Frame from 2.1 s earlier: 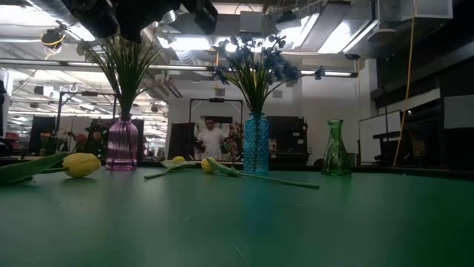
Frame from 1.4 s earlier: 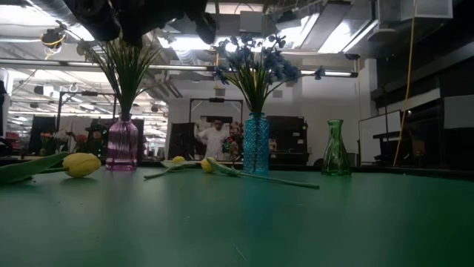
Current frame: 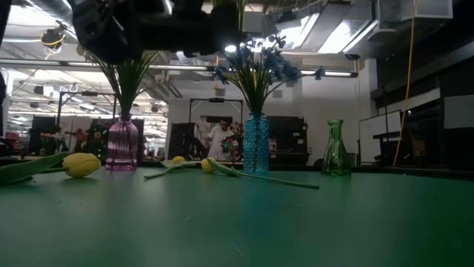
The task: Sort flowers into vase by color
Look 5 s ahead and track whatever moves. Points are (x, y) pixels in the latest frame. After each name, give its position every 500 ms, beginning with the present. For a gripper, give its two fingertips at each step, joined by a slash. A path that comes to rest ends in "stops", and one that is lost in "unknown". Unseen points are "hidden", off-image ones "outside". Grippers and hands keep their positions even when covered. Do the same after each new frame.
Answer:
blue glass vase: (256, 145) (256, 145) (259, 145) (264, 145) (268, 145) (267, 145) (265, 145) stops
spreading blue flower bunch: (258, 83) (258, 83) (262, 84) (265, 85) (267, 85) (268, 85) (265, 85) (263, 85) (263, 85) (264, 86) (265, 89)
compact blue flower bunch: (230, 11) (230, 17) (233, 29) (233, 36) (247, 38) (257, 47) (257, 61) (257, 74) (256, 78) (257, 80) (260, 80)
robot's left gripper: (245, 36)/(246, 35) (244, 41)/(245, 41) (249, 54)/(250, 54) (248, 73)/(248, 73) (255, 63)/(256, 63) (265, 79)/(266, 79) (262, 90)/(263, 90) (262, 103)/(263, 103) (261, 112)/(262, 112) (261, 117)/(262, 116) (261, 111)/(262, 110)

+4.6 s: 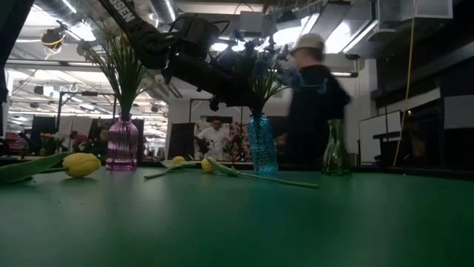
yellow tulip: (244, 174) (244, 174) (244, 174) (244, 174) (244, 174) (244, 174) (244, 174) (244, 174) (244, 174) (244, 174) (243, 165)
robot's left gripper: (261, 117)/(262, 116) (262, 110)/(262, 110) (265, 106)/(267, 105) (263, 107)/(271, 102) (265, 98)/(274, 92) (245, 90)/(254, 82) (225, 84)/(230, 74) outside outside outside outside
robot's right gripper: outside outside outside outside outside (346, 16)/(346, 2) (348, 20)/(347, 7) (337, 63)/(337, 58) (254, 125)/(259, 118) (227, 166)/(235, 157) (235, 181)/(243, 177)

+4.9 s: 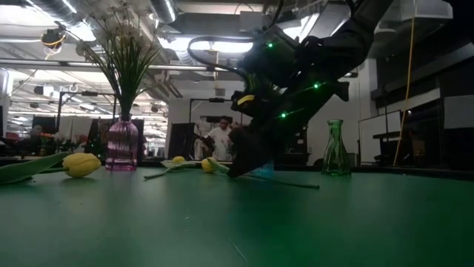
yellow tulip: (244, 174) (237, 126) (229, 77) (257, 19) (279, 116) (293, 174) (293, 174) (287, 162) (274, 130) (261, 98) (267, 51)
robot's right gripper: (233, 179)/(243, 174) (237, 181)/(237, 181) (222, 102)/(222, 102) outside outside (331, 80)/(327, 80) (297, 145)/(295, 139) (295, 165)/(294, 159) (289, 181)/(288, 176) (268, 154)/(268, 154) (250, 3)/(250, 4)

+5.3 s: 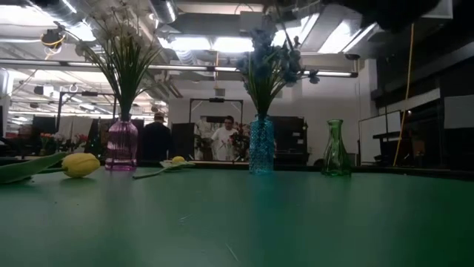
yellow tulip: (278, 16) (280, 13) (276, 12) (274, 11) (273, 11) (281, 12) (293, 14) (310, 22) (327, 31) (329, 38) (326, 52)
robot's left gripper: outside outside outside outside outside outside outside outside outside (338, 13)/(338, 13) (334, 36)/(334, 36)
robot's right gripper: outside outside outside outside outside outside outside (343, 12)/(343, 11) (356, 14)/(357, 12) (373, 11)/(375, 10) (373, 16)/(374, 16)

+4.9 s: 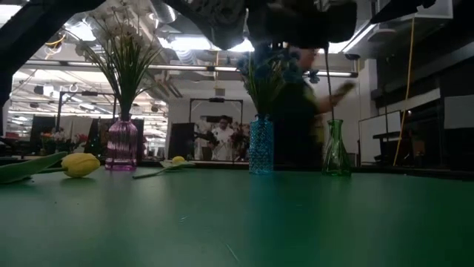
yellow tulip: (327, 49) (322, 64) (327, 62) (327, 62) (327, 62) (327, 62) (328, 62) (329, 62) (333, 73) (328, 85) (326, 88)
robot's left gripper: (336, 29)/(336, 29) (328, 46)/(330, 45) (333, 42)/(347, 39) (331, 31)/(349, 25) (331, 27)/(350, 21) (325, 22)/(342, 19) (324, 27)/(340, 25) (323, 34)/(338, 35) outside outside outside
robot's right gripper: (373, 17)/(374, 16) (375, 19)/(376, 18) (376, 20)/(376, 20) (374, 39)/(373, 37) (349, 57)/(349, 54) (343, 64)/(342, 63) (320, 78)/(319, 77) (323, 75)/(323, 75) (327, 83)/(327, 83) (322, 100)/(323, 101) (325, 91)/(327, 94)

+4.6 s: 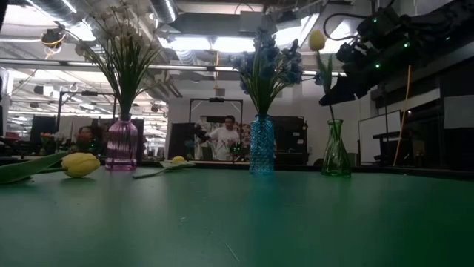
yellow tulip: (170, 168) (170, 168) (170, 168) (170, 168) (170, 168) (170, 168) (172, 168) (176, 155) (180, 122) (184, 83) (187, 41)
robot's left gripper: outside outside (137, 115)/(159, 108) (154, 135)/(175, 133) (158, 153)/(179, 154) (159, 172)/(176, 173) (167, 173)/(168, 173) (173, 160)/(174, 160) (181, 129)/(181, 129) (183, 89)/(183, 89) (189, 45)/(190, 45)
robot's right gripper: (321, 99)/(323, 100) (325, 87)/(328, 90) (330, 84)/(332, 86) (330, 84)/(331, 86) (330, 84)/(331, 86) (330, 84)/(331, 86) (330, 83)/(331, 86) (337, 55)/(337, 60) (355, 23)/(354, 31) (356, 21)/(354, 29) (360, 5)/(355, 16)

